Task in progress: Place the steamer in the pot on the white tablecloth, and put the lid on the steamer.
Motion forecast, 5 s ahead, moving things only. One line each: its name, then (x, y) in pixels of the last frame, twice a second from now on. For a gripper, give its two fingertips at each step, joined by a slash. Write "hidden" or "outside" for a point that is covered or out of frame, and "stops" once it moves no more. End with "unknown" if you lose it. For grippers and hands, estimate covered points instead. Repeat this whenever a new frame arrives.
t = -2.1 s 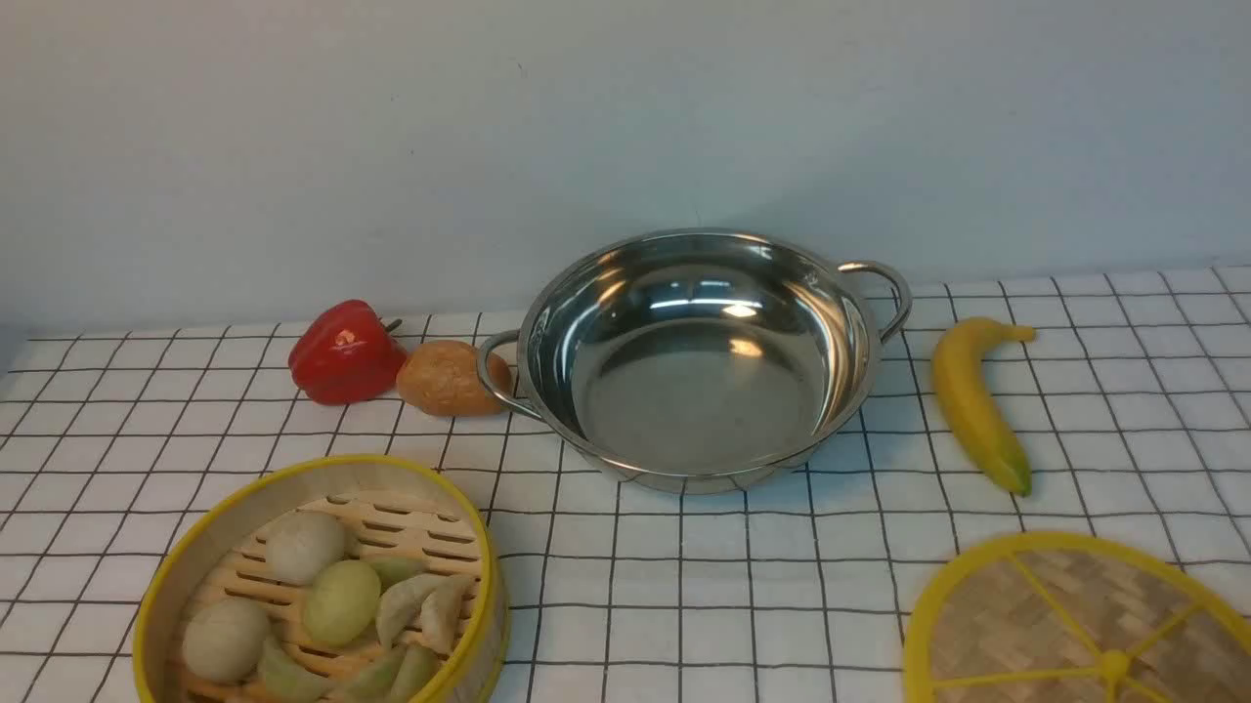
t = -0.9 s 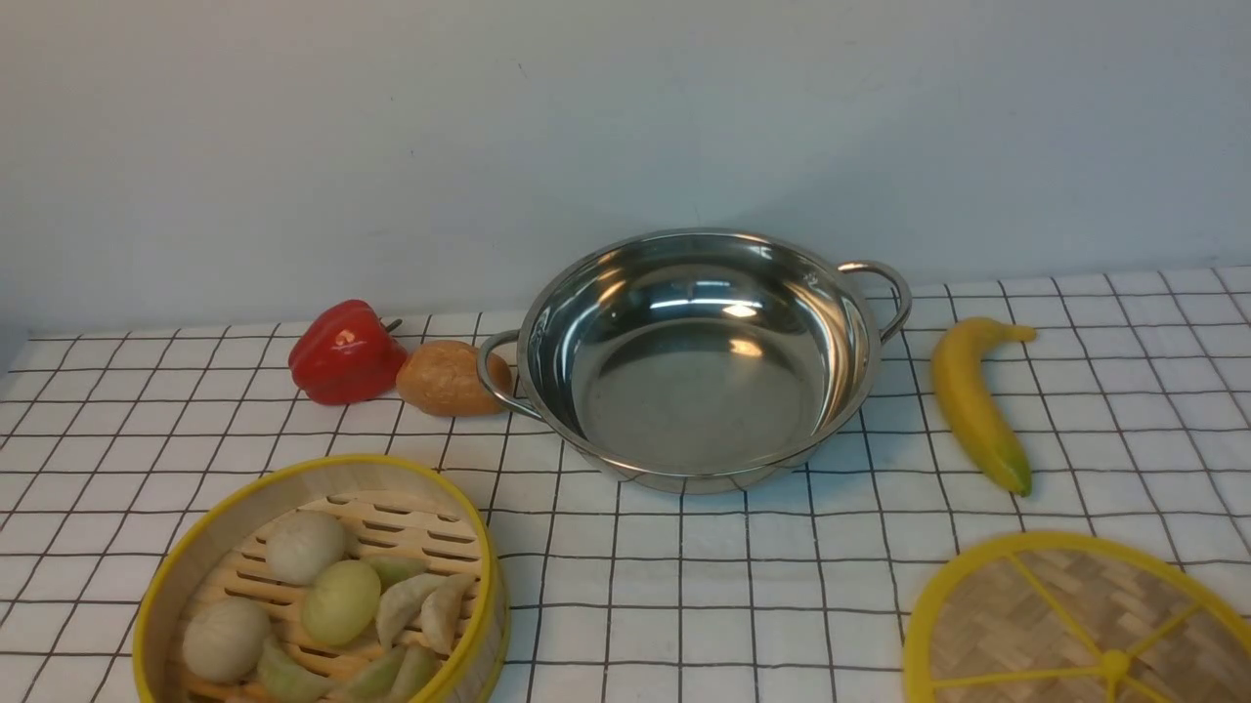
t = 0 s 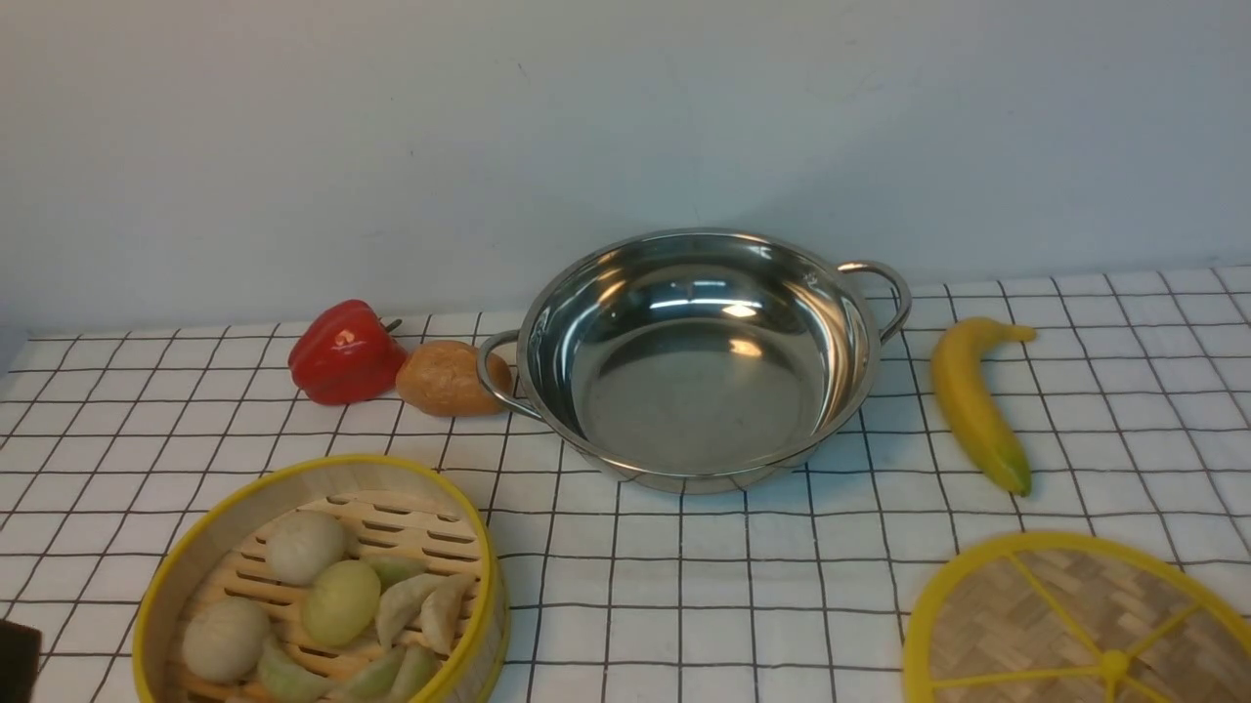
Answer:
yellow-rimmed bamboo steamer with dumplings: (321, 601) (321, 601) (321, 601) (321, 601) (321, 601) (321, 601) (316, 551) (463, 373) (668, 219) (689, 279) (686, 322)
robot's left gripper: outside/(10, 630) outside/(12, 584) outside (56, 509)/(123, 526) (113, 522)/(164, 538) (169, 565)/(210, 583) (183, 537)/(189, 540) (309, 288)/(315, 290) (528, 205)/(534, 204) (555, 294)/(561, 293) (544, 308)/(550, 308)

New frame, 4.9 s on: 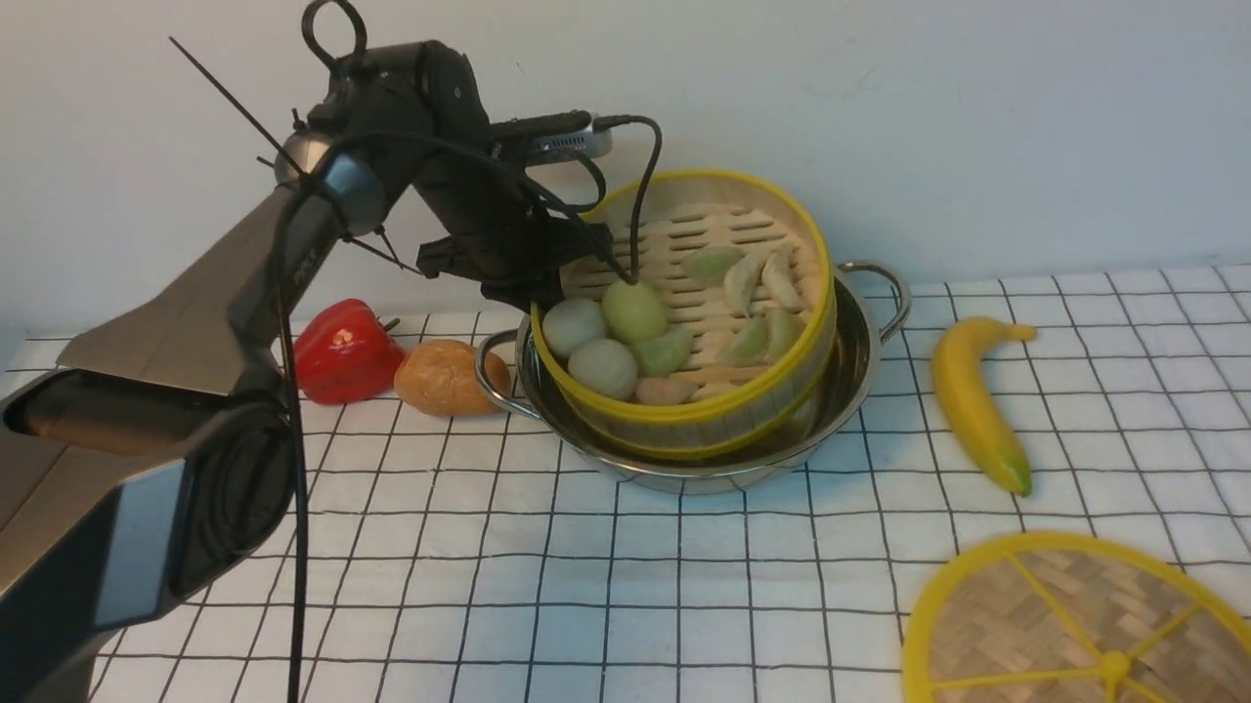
yellow-rimmed bamboo steamer with dumplings: (686, 318) (687, 334) (688, 350) stops
robot's left gripper: (551, 307)/(557, 307) (557, 326)/(562, 326) (552, 329)/(596, 328) (518, 121)/(594, 121) (572, 1)/outside outside outside (288, 318)/(294, 320) (62, 689)/(94, 687) outside outside

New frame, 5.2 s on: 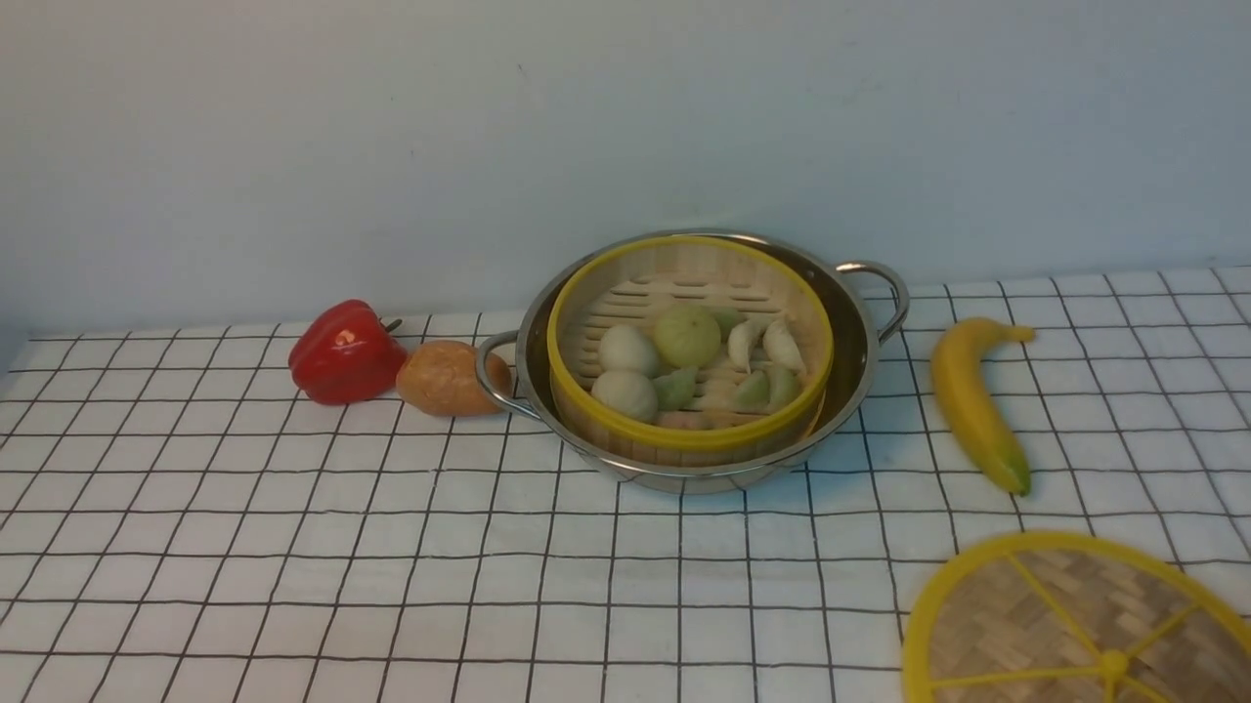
yellow-rimmed woven lid: (1099, 674) (1099, 674) (1099, 674) (1099, 674) (1099, 674) (1099, 674) (1099, 674) (1026, 556) (942, 420) (816, 324) (699, 276)
robot's right gripper: outside outside outside outside outside (1187, 654)/(1228, 647) (1111, 661)/(1158, 633) (1098, 675)/(1128, 657) (1073, 454)/(1095, 441) (778, 216)/(794, 203) (705, 257)/(719, 245)

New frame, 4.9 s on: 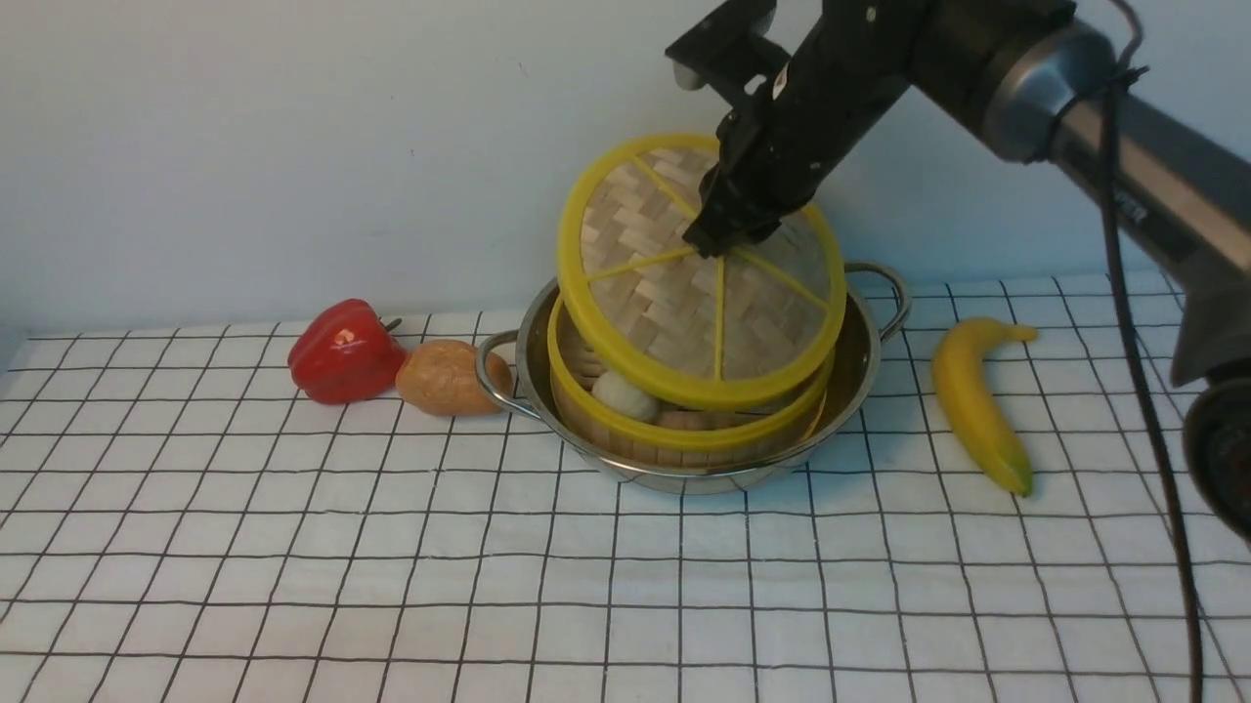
yellow-rimmed woven lid: (702, 273) (696, 284) (695, 298) (694, 312) (696, 327) (689, 323) (690, 335) stops
robot's right gripper: (710, 243)/(724, 231) (710, 235)/(724, 223) (704, 275)/(717, 263) (688, 271)/(700, 257) (687, 293)/(698, 279) (680, 277)/(692, 264) (675, 293)/(687, 280) (660, 264)/(709, 205) outside outside outside

